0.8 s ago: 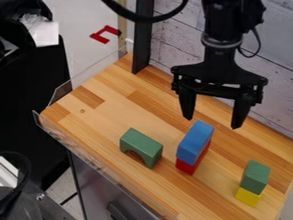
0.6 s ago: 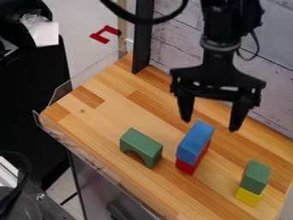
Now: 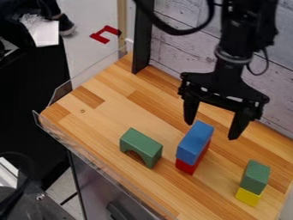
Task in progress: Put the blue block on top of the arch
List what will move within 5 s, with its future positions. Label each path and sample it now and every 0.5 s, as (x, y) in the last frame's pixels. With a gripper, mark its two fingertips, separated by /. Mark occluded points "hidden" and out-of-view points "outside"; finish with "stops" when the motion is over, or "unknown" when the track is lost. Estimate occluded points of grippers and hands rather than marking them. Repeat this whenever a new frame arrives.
blue rectangular block: (195, 142) (195, 142) (195, 142) (196, 143) (198, 145) (191, 143) (180, 143) (167, 143) (154, 143) (148, 141) (146, 138)
black robot gripper: (190, 124)/(232, 139) (190, 130)/(230, 147) (181, 134)/(221, 149) (176, 139)/(214, 152) (184, 150)/(215, 160) (177, 150)/(205, 156) (169, 152)/(194, 152) (160, 155)/(182, 148) (151, 157)/(171, 144) (147, 156)/(165, 140) (146, 154)/(162, 137)

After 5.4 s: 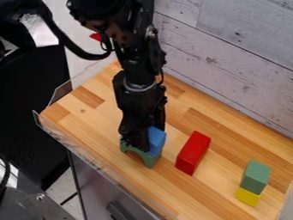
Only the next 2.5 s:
black robot gripper: (146, 152)/(159, 134) (141, 149)/(159, 130) (145, 134)/(170, 113) (173, 127)/(207, 116) (207, 140)/(251, 143) (189, 141)/(233, 140)

